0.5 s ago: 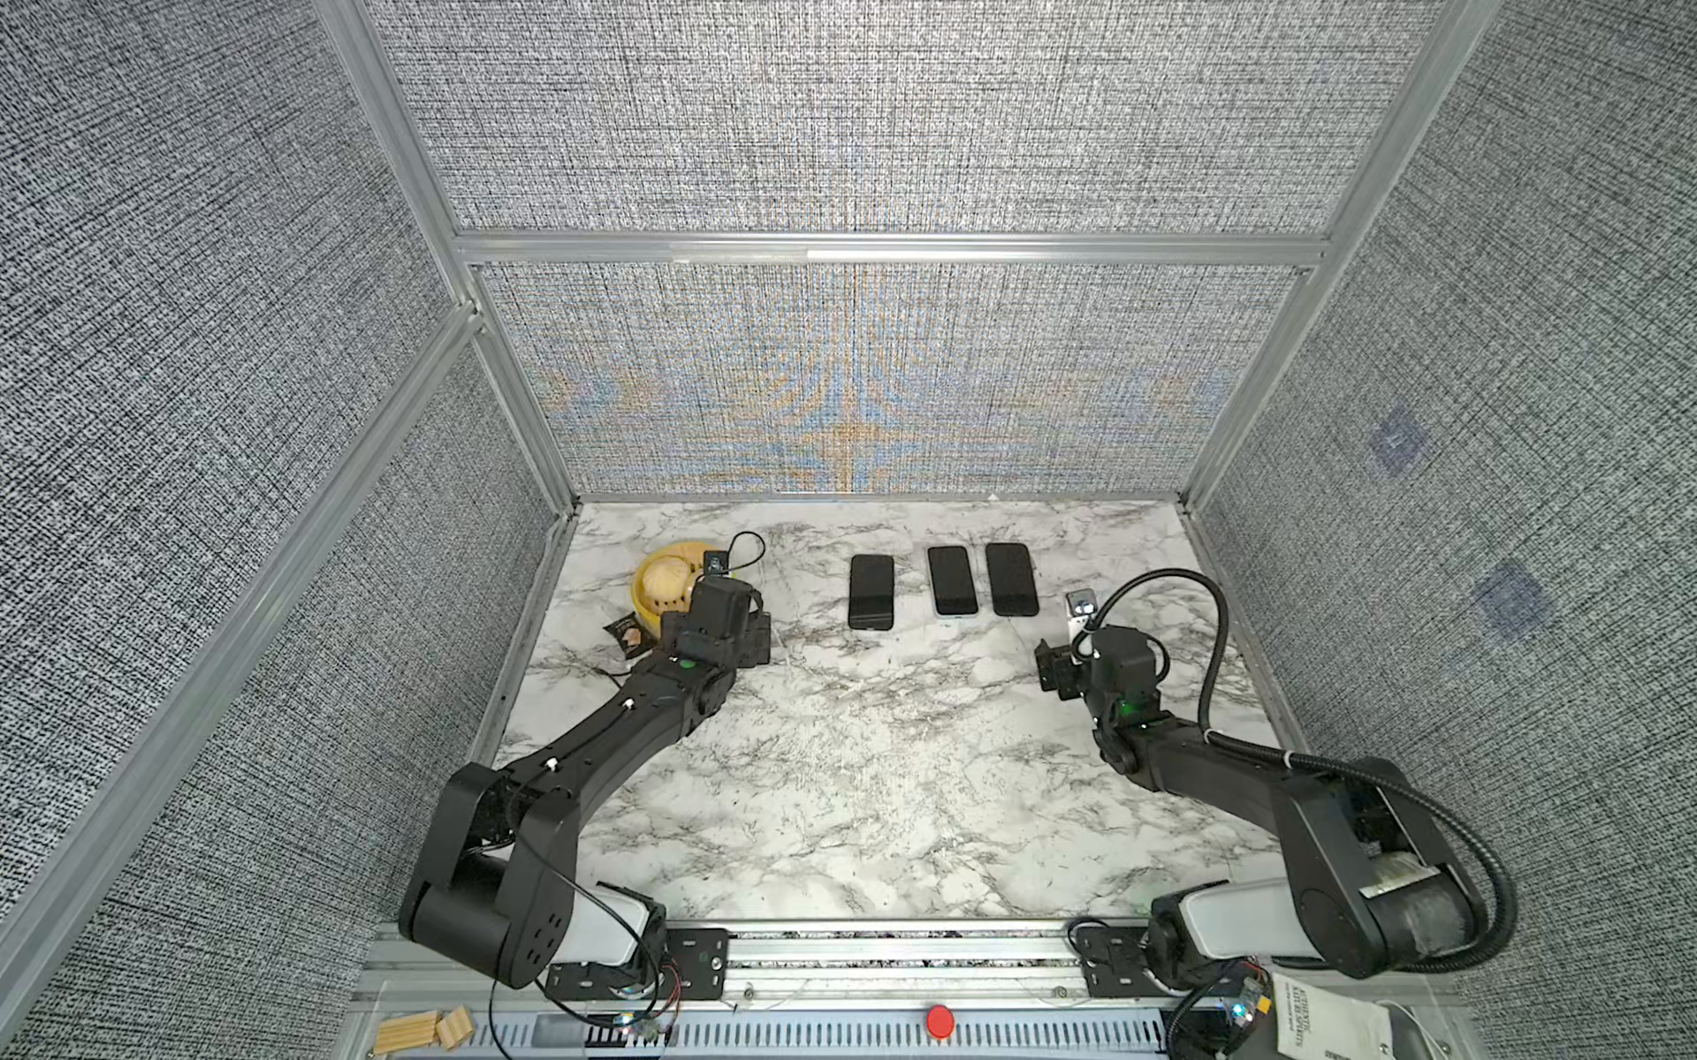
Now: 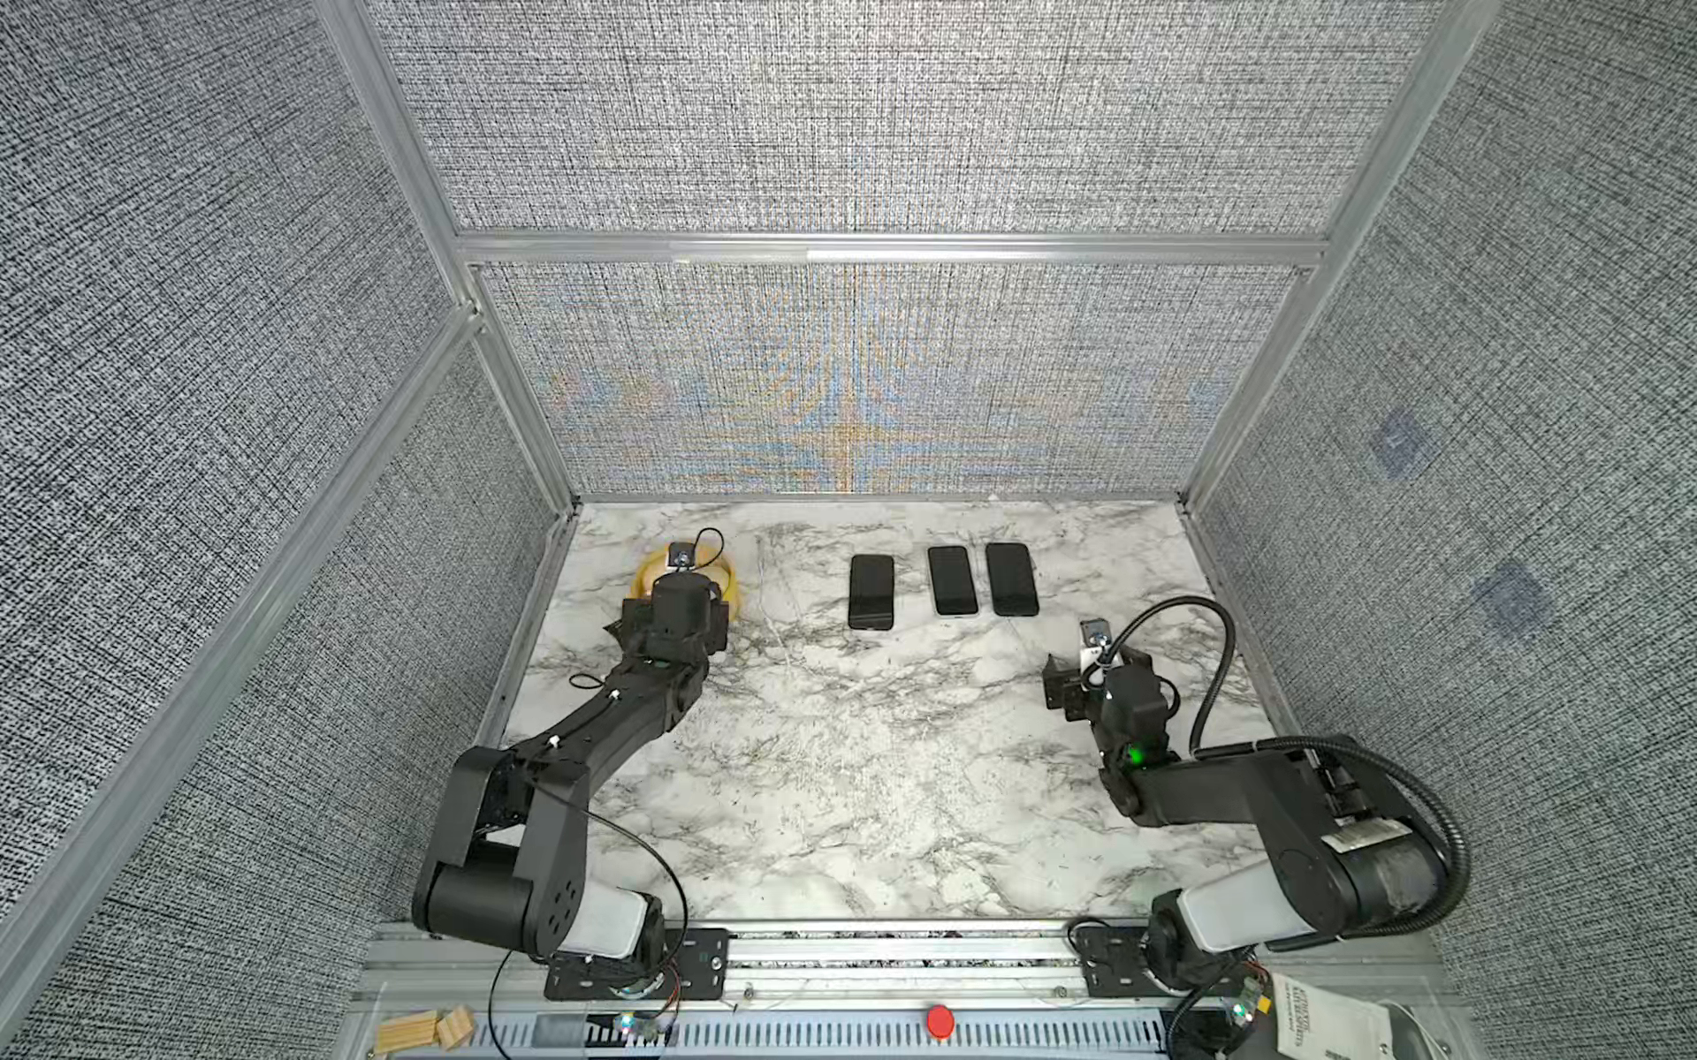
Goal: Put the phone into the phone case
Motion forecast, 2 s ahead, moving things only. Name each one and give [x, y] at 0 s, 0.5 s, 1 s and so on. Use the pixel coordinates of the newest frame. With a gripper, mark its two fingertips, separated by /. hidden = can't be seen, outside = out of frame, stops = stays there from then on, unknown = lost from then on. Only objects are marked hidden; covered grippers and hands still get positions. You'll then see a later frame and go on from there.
robot's left gripper: [640, 605]/[701, 605] [626, 630]/[686, 628] [610, 658]/[669, 648] [604, 644]/[669, 631] [606, 644]/[670, 632]

